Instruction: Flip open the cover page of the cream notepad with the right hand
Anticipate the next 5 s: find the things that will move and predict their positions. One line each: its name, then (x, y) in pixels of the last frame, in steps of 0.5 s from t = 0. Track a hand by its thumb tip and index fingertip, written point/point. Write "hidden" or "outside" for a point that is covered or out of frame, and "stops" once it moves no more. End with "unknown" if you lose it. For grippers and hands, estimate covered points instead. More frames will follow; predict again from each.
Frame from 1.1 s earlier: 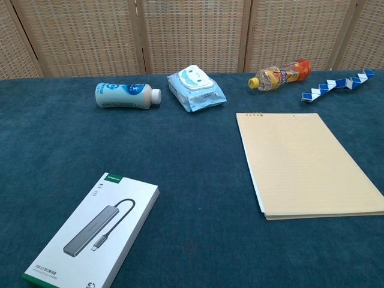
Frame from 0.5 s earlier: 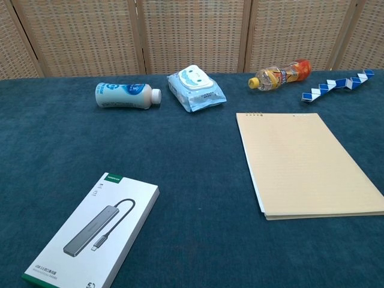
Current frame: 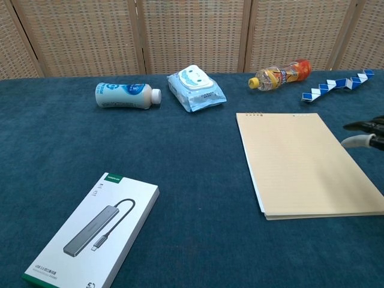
cream spiral notepad: (305, 164) (305, 164) (305, 164) (304, 163) (299, 158) (289, 148) (286, 145) (283, 143) (287, 148) (298, 165) (310, 183)
five-fingered robot hand: (383, 191)/(341, 144) (376, 209)/(328, 161) (368, 216)/(320, 170) (360, 215)/(314, 171) (349, 204)/(307, 163) (333, 178)/(298, 142) (318, 169)/(282, 136) (310, 157)/(300, 147) (315, 148)/(308, 139) (336, 156)/(328, 145) (356, 154)/(345, 139)

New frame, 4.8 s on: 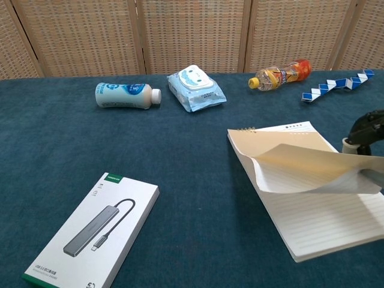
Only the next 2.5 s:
cream spiral notepad: (308, 187) (312, 176) (306, 159) (296, 159) (292, 172) (292, 172)
five-fingered robot hand: (359, 172)/(349, 160) (350, 118)/(339, 98) (324, 56)/(316, 43) (290, 44)/(285, 18) (289, 37)/(294, 0) outside

